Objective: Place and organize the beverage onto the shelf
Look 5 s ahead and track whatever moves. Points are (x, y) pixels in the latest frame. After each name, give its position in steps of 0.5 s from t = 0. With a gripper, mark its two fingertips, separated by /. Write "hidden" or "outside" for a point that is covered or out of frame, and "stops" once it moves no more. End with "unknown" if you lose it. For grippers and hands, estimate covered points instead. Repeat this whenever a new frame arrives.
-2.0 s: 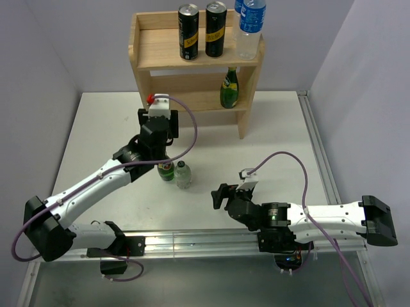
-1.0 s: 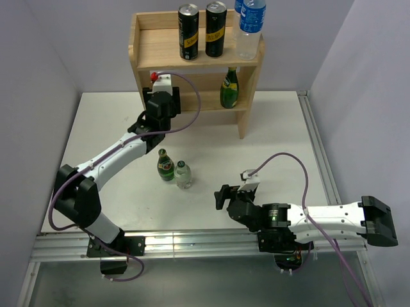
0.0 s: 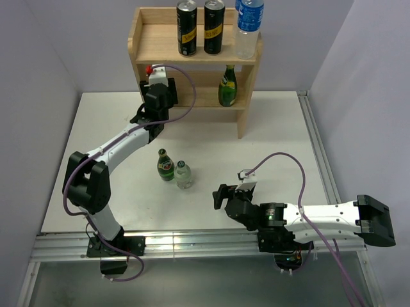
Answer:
robot's left gripper: (153, 90)/(170, 89) (152, 90)/(170, 87) (150, 90)/(173, 86) (144, 89)/(168, 84) (140, 122)/(166, 118) (164, 179)/(188, 180) (172, 188)/(194, 188) (172, 183)/(194, 182) (173, 175)/(194, 174) (176, 174)/(192, 174) (174, 170)/(190, 170)

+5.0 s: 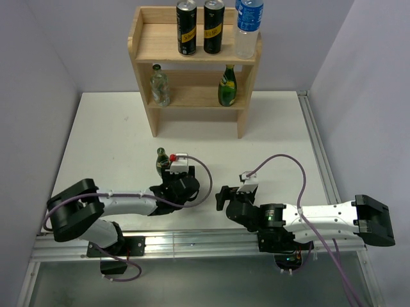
robot's left gripper: (173, 172)/(189, 172) (177, 120)/(195, 120) (175, 102)/(192, 104) (175, 94)/(193, 95) (173, 90)/(190, 91) (172, 88)/(188, 89) (171, 88)/(188, 88) (169, 86)/(192, 85) (169, 90)/(192, 90) (168, 99)/(191, 98) (152, 136)/(176, 134)

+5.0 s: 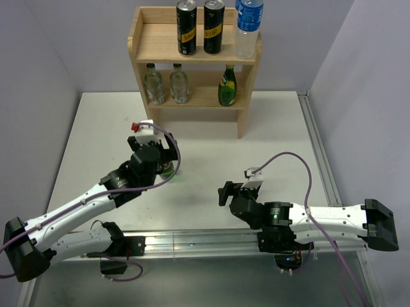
robot's left gripper: (152, 143)/(175, 141) (156, 174)/(178, 173) (156, 170)/(177, 168) (158, 164)/(174, 161) (160, 164)/(177, 164) (173, 145)/(190, 146) (198, 108)/(217, 110) (203, 98)/(222, 101) (199, 90)/(217, 93) stops

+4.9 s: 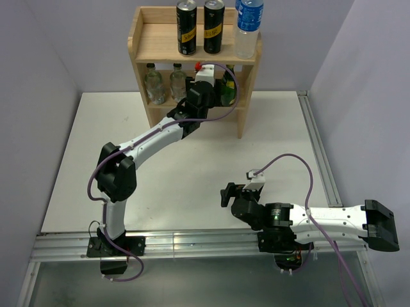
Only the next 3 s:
robot's left gripper: (198, 88)/(215, 90) (198, 89)/(216, 90) (196, 88)/(217, 90) (196, 88)/(218, 89) (195, 90)/(218, 91) (176, 128)/(200, 128) (139, 150)/(162, 146)
robot's right gripper: (222, 190)/(241, 190) (222, 190)/(241, 190) (222, 190)/(241, 190) (222, 190)/(241, 190) (222, 190)/(241, 190) (221, 190)/(240, 189) (221, 143)/(245, 140)

